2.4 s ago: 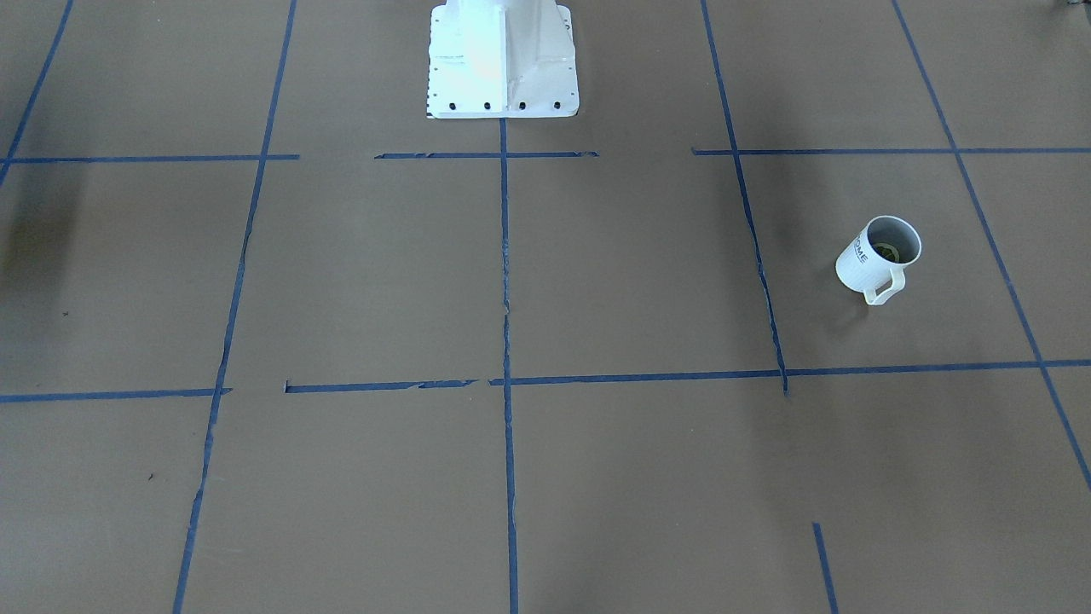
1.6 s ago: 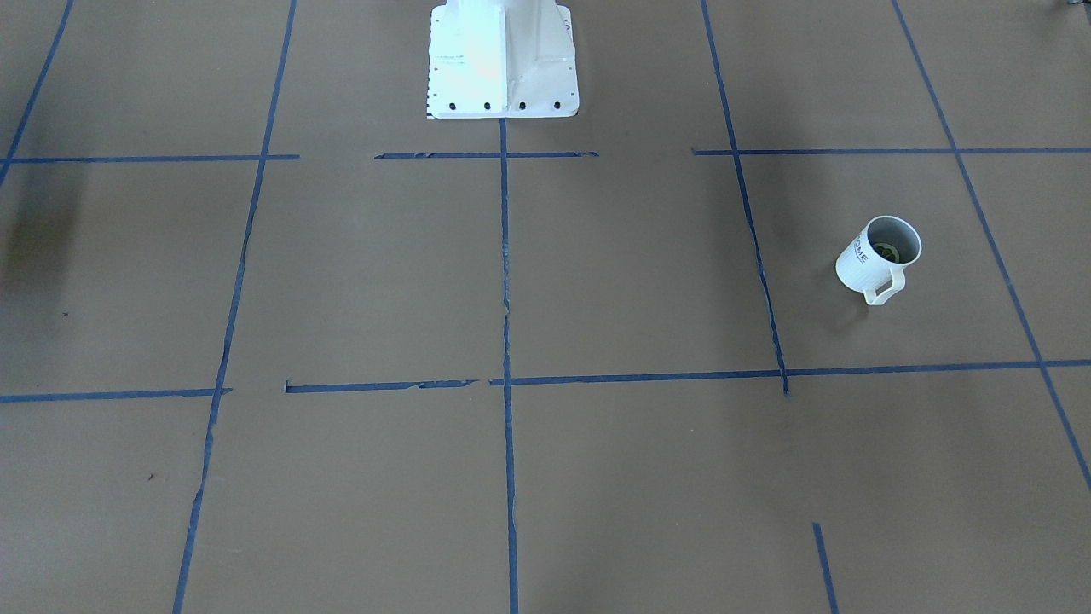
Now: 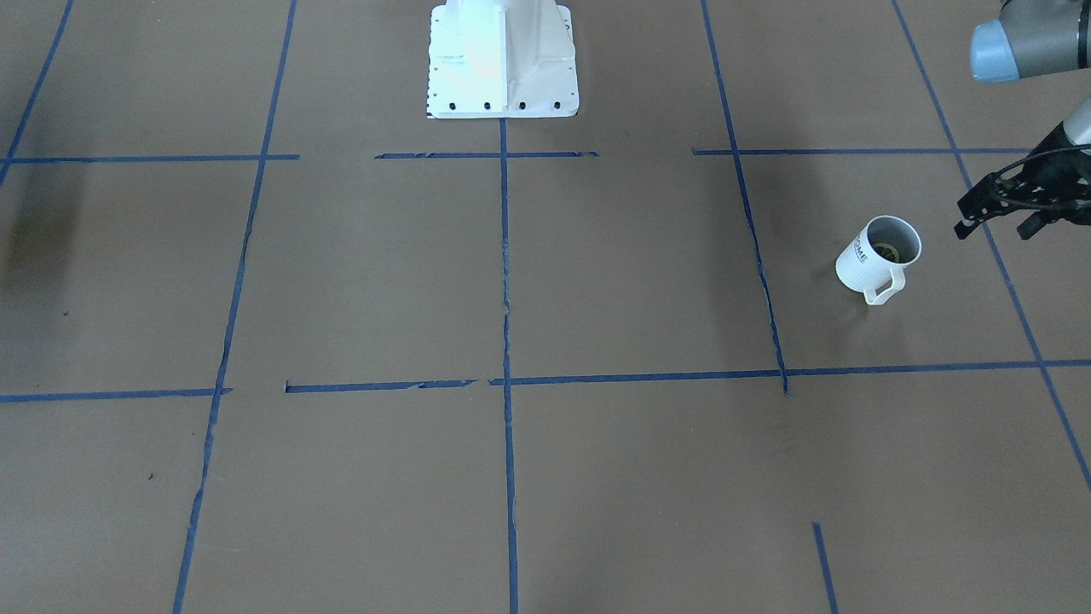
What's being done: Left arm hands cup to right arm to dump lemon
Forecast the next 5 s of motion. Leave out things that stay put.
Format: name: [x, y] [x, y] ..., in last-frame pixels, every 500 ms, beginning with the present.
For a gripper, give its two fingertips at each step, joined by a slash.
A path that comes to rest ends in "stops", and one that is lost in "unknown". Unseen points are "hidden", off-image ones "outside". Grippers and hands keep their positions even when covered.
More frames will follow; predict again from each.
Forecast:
white mug: [878, 258] [878, 258] [879, 254] [879, 251] [844, 252] [786, 256] [727, 260] [678, 257] [640, 246] [601, 234] [573, 223]
lemon slices: [885, 254] [885, 254] hidden hidden hidden hidden hidden [680, 252] [640, 241] [601, 229] [573, 218]
robot's left gripper: [1018, 236]/[960, 235] [956, 233]/[902, 234] [929, 236]/[893, 237] [909, 238]/[904, 238] [929, 243]/[927, 244] [897, 250]/[895, 252] [769, 239]/[768, 241] [687, 221]/[686, 223] [634, 205]/[633, 207] [614, 199]/[613, 202] [590, 192]/[589, 194]
robot's right gripper: outside outside outside outside outside outside outside [178, 311]/[107, 363] [344, 273]/[290, 324] [475, 213]/[428, 260] [507, 189]/[463, 233]

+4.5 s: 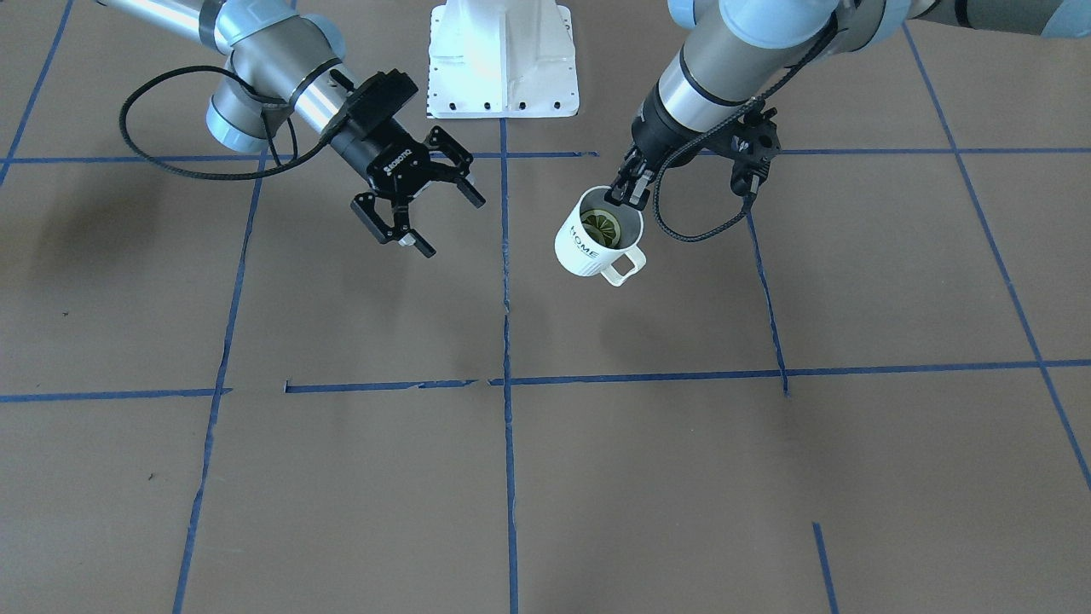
white mug: [598, 234] [571, 223] [544, 211] [520, 199] [513, 194] [506, 190] [499, 186] [495, 190] [479, 202] [441, 227] [317, 241]
lemon slices: [598, 229] [571, 218] [544, 206] [520, 195] [513, 190] [505, 185] [498, 181] [495, 187] [479, 199] [441, 224] [321, 239]
robot's left gripper: [613, 199]/[612, 201] [588, 191]/[587, 193] [556, 176]/[556, 178] [531, 163]/[530, 165] [519, 154]/[519, 157] [512, 149]/[511, 151] [513, 142]/[507, 154] [618, 144]/[591, 195] [704, 211]/[664, 246] [786, 254]/[729, 263] [827, 264]/[765, 256]
robot's right gripper: [479, 210]/[433, 257] [508, 188]/[464, 233] [513, 185]/[470, 229] [519, 180]/[477, 224] [520, 179]/[479, 223] [520, 179]/[479, 223] [519, 185]/[482, 223] [516, 187]/[480, 225] [508, 200]/[470, 238] [477, 227]/[434, 263] [368, 255]/[311, 289]

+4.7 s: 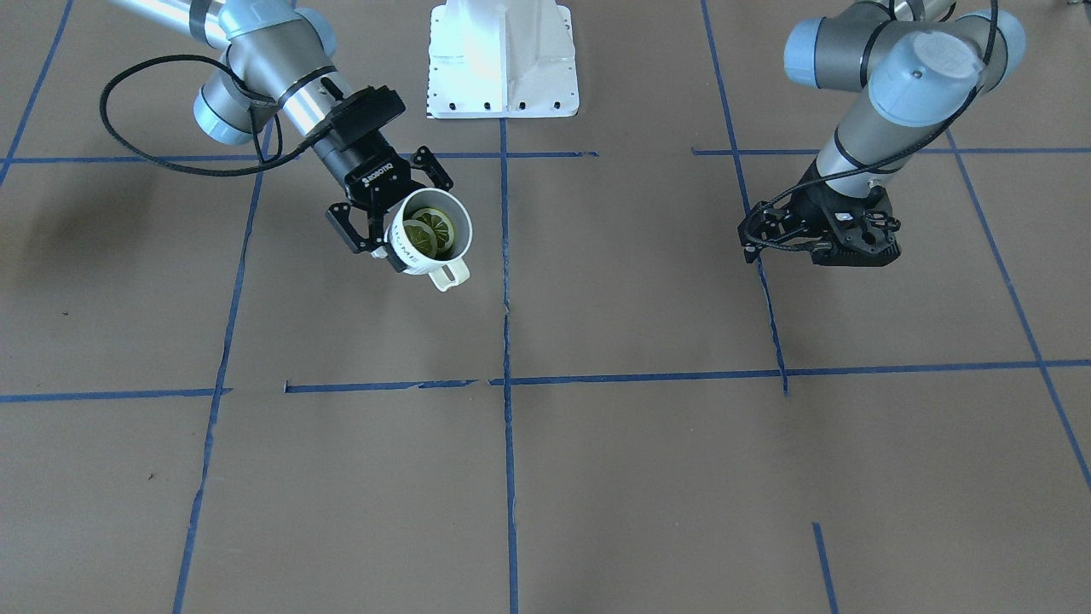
white mug: [428, 235] [258, 243] [140, 249] hidden hidden hidden hidden hidden hidden hidden hidden
lemon slices: [428, 232] [263, 242] [148, 249] hidden hidden hidden hidden hidden hidden hidden hidden
robot's right gripper: [452, 236]/[405, 271] [307, 262]/[245, 295] [154, 237]/[87, 268] [39, 222]/outside outside outside outside outside outside outside outside

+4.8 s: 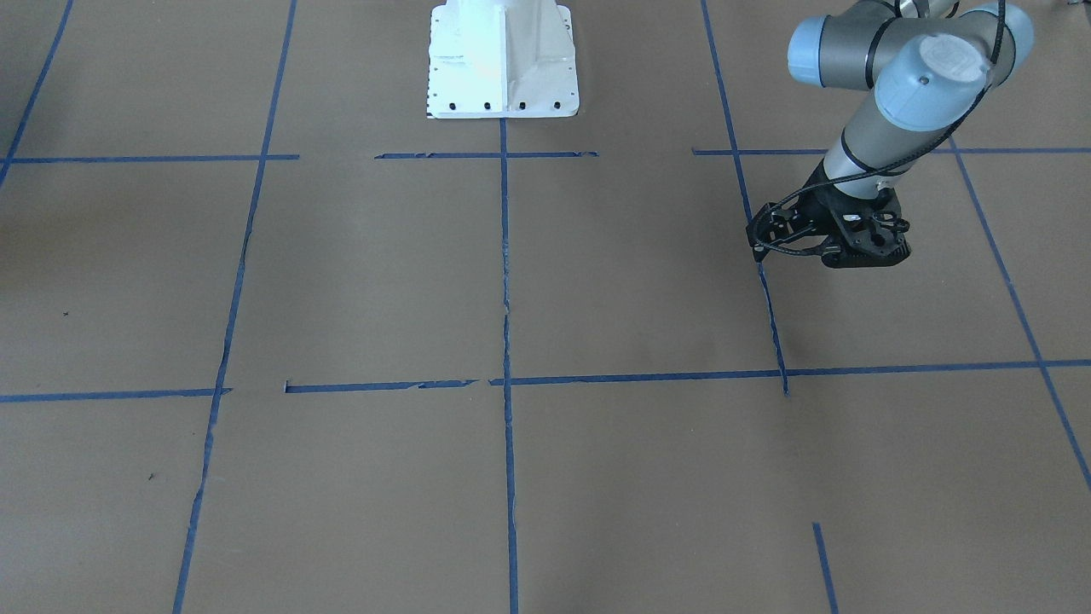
white mug: hidden hidden hidden hidden hidden hidden hidden hidden hidden [90, 346] [322, 342]
robot's left gripper: [818, 256]/[757, 258] [818, 256]/[757, 258] [818, 256]/[757, 258] [817, 255]/[757, 257] [819, 255]/[758, 257] [820, 256]/[760, 258] [820, 256]/[759, 259] [815, 255]/[754, 257] [787, 253]/[726, 252] [743, 238]/[682, 234] [730, 230]/[668, 233]
robot's right gripper: outside outside outside outside outside outside outside outside outside [137, 336]/[70, 373] [364, 350]/[306, 380]

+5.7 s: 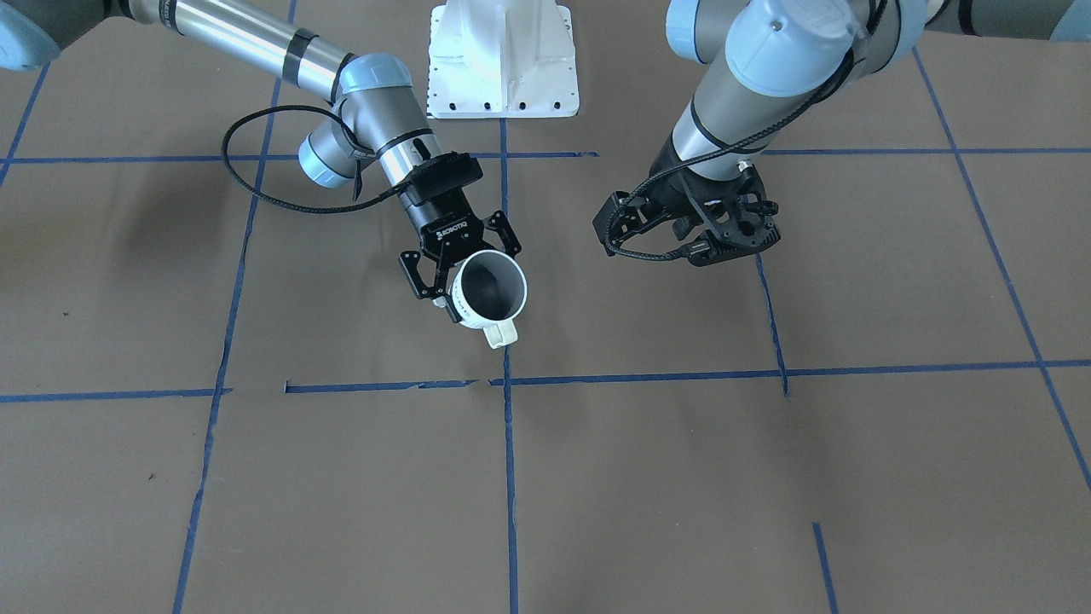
white mug: [488, 293] [512, 267] [524, 253] [525, 252] [525, 252] [525, 252] [525, 253] [526, 256] [574, 279] [648, 313] [722, 346]
robot's left gripper: [674, 235]/[611, 249] [642, 228]/[579, 247] [611, 225]/[550, 244] [589, 236]/[536, 252] [576, 237]/[541, 248] [563, 237]/[546, 243] [555, 239]/[553, 240] [557, 242]/[554, 242] [573, 260]/[571, 261] [641, 308]/[639, 309] [747, 331]/[745, 332]
robot's right gripper: [513, 297]/[461, 324] [541, 268]/[491, 292] [550, 258]/[500, 282] [551, 257]/[502, 281] [550, 258]/[500, 282] [550, 258]/[500, 282] [550, 256]/[498, 281] stops

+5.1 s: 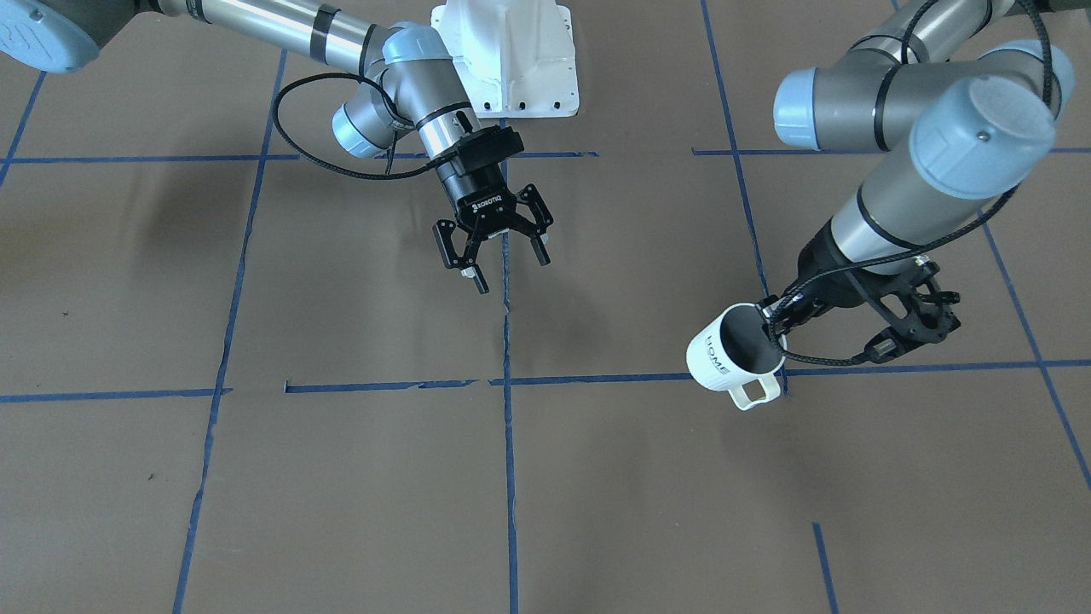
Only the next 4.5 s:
white mug: [736, 353] [808, 316] [868, 275] [901, 236] [914, 241] [910, 248] [906, 255] stops
robot's left gripper: [769, 333]/[767, 334] [867, 312]/[864, 312] [910, 261]/[907, 261] [939, 225]/[937, 225] [951, 231]/[949, 231] [954, 247]/[952, 247] [938, 252]/[935, 252] [966, 247]/[920, 244] outside/[1032, 219] outside
robot's right gripper: [546, 267]/[489, 293] [497, 316]/[437, 344] [364, 366]/[293, 393] [137, 379]/[53, 413] outside outside outside outside outside outside

